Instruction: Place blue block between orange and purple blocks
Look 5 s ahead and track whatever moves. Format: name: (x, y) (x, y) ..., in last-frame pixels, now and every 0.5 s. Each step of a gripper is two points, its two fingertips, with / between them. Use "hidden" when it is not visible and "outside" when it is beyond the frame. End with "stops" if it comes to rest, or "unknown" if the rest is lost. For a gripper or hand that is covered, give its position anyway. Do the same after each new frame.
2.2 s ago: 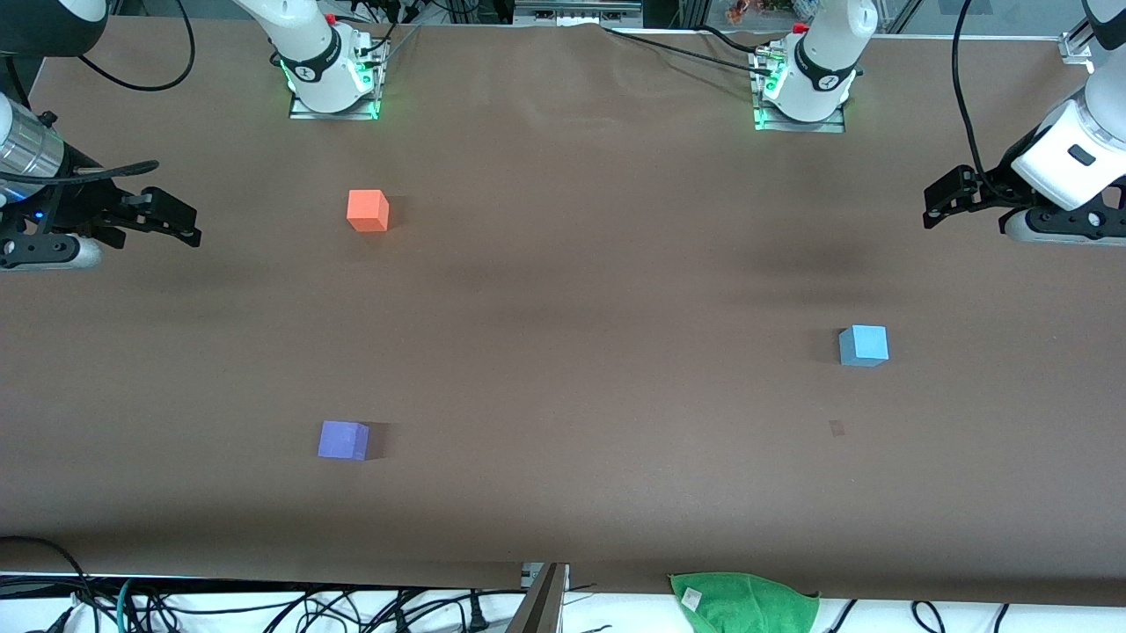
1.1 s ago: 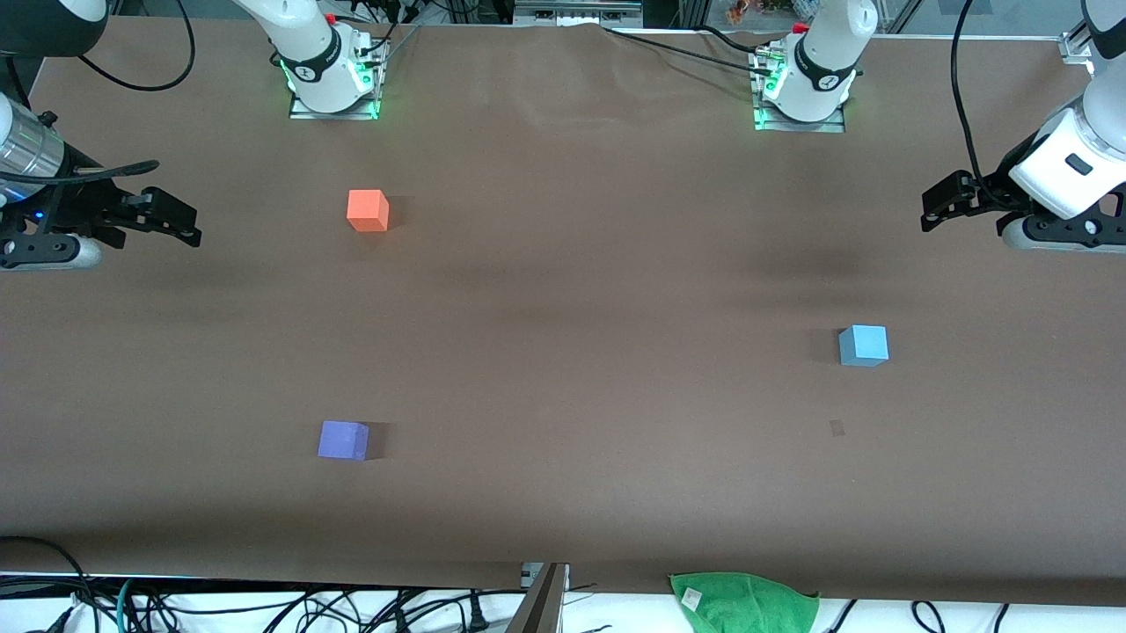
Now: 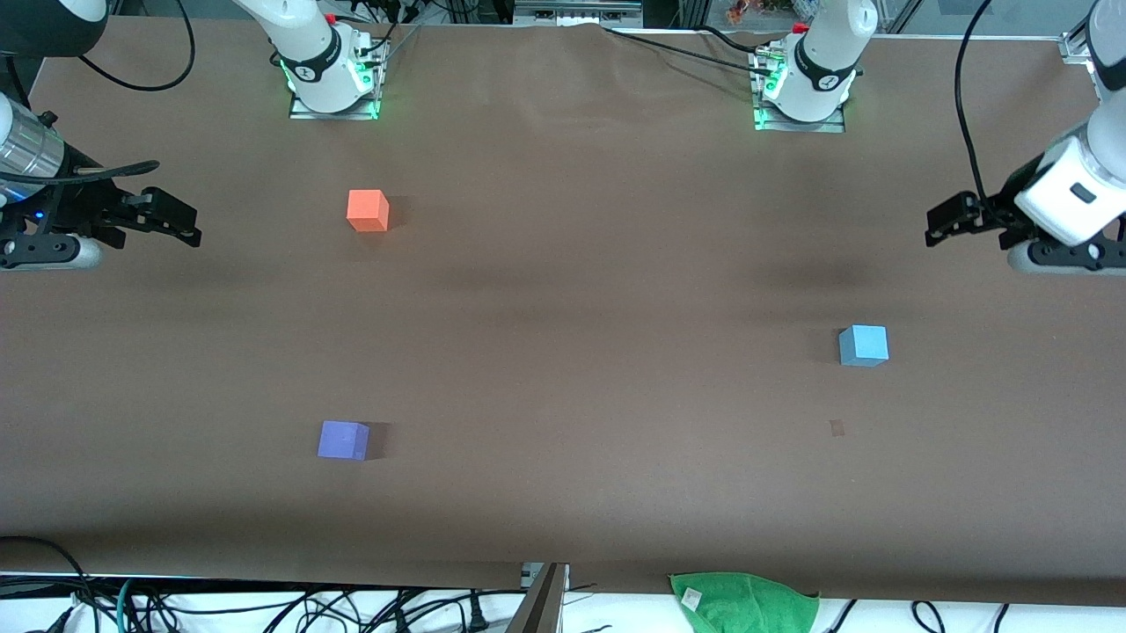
light blue block: (864, 345) (864, 345) (864, 345) (864, 345) (864, 345) (864, 349) (820, 334) (786, 322) hidden hidden hidden
robot's left gripper: (931, 241)/(998, 243) (932, 324)/(995, 324) (888, 351)/(941, 350) (863, 352)/(911, 353) (849, 349)/(894, 350) (847, 350)/(875, 352) (849, 341)/(878, 347) (722, 306)/(753, 314) (597, 310)/(625, 315) (573, 314)/(602, 316) (566, 319)/(613, 322)

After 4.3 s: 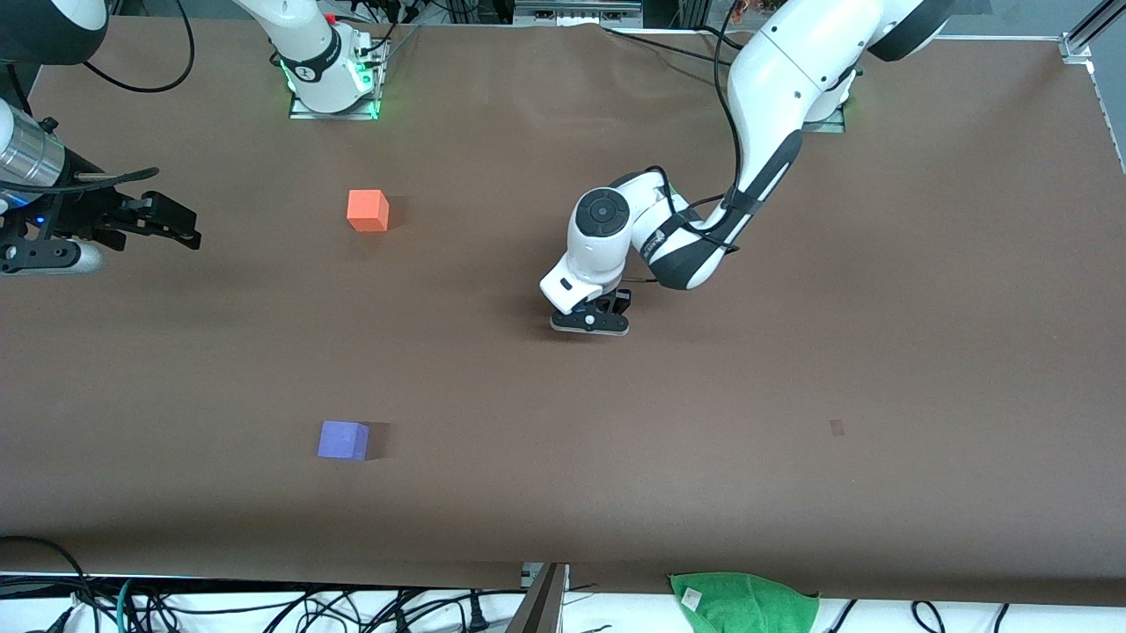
robot's left gripper: (573, 312)/(600, 314) (565, 316)/(611, 320) (597, 306)/(650, 304) (725, 280)/(788, 273) (866, 269)/(935, 269) (943, 231)/(1015, 235) (927, 227)/(997, 231) stops
robot's right gripper: (126, 244)/(195, 243) (126, 244)/(194, 243) (130, 252)/(198, 251) (201, 283)/(267, 275) (305, 307)/(364, 299) (468, 329)/(518, 335) (549, 321)/(594, 332) (566, 321)/(610, 330) (562, 325)/(607, 335) (555, 320)/(601, 330) (563, 311)/(608, 320)

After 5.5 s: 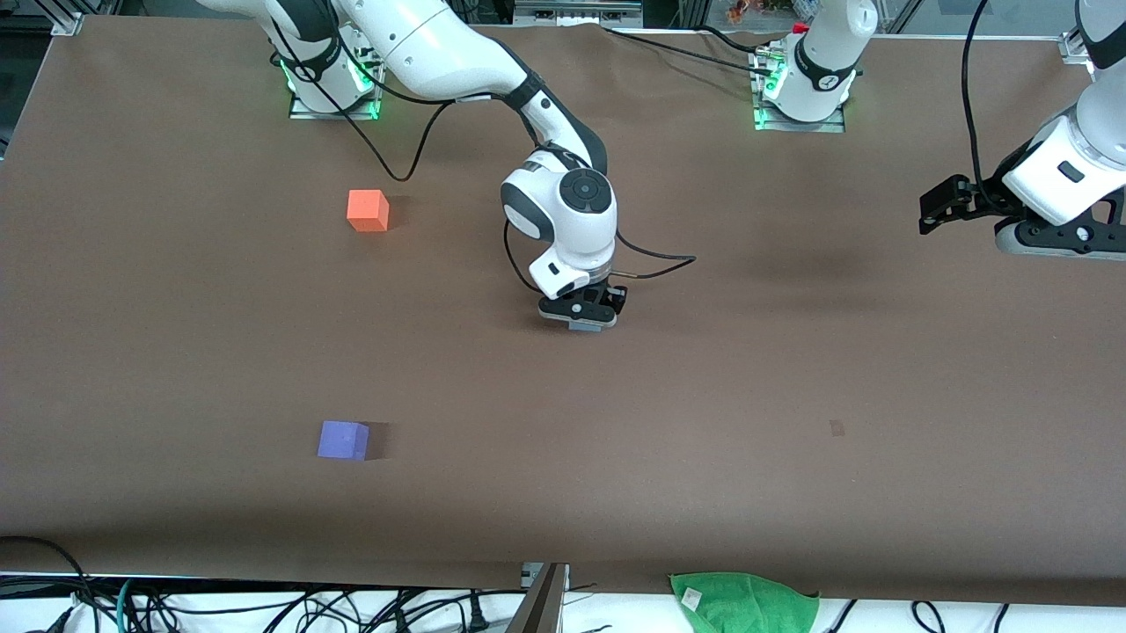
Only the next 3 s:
light blue block: (588, 311) hidden (396, 338) (385, 331) (366, 319) stops
robot's right gripper: (568, 313)/(601, 318) (537, 337)/(563, 340) (440, 348)/(468, 348) (331, 327)/(358, 326) (340, 320)/(365, 319) (332, 323)/(375, 323) (296, 316)/(348, 314)

